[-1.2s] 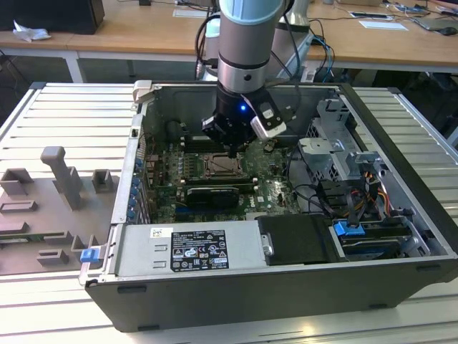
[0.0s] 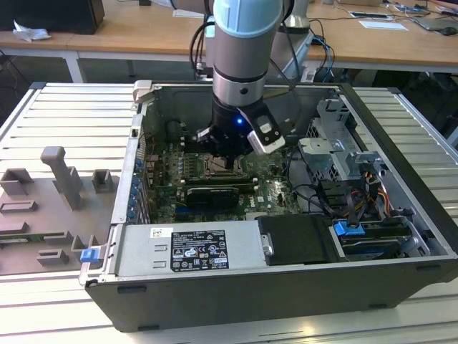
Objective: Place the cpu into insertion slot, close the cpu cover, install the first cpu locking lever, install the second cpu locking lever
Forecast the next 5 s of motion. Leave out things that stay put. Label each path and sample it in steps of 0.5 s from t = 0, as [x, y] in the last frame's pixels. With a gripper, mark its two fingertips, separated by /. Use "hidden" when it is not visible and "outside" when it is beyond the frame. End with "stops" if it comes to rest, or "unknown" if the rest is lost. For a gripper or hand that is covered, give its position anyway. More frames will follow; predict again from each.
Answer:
metal cpu locking lever: [235, 168] [232, 169] [230, 170] [227, 171] [225, 172] [224, 173] [223, 175] stops
gripper: [230, 168]/[229, 168] [222, 170]/[221, 170] [218, 171]/[217, 171] [215, 174]/[215, 174] [212, 178]/[212, 178] [210, 177]/[210, 177] [209, 177]/[208, 177] [206, 176]/[206, 176] [204, 177]/[204, 177] [204, 175]/[204, 175] [204, 173]/[204, 173]

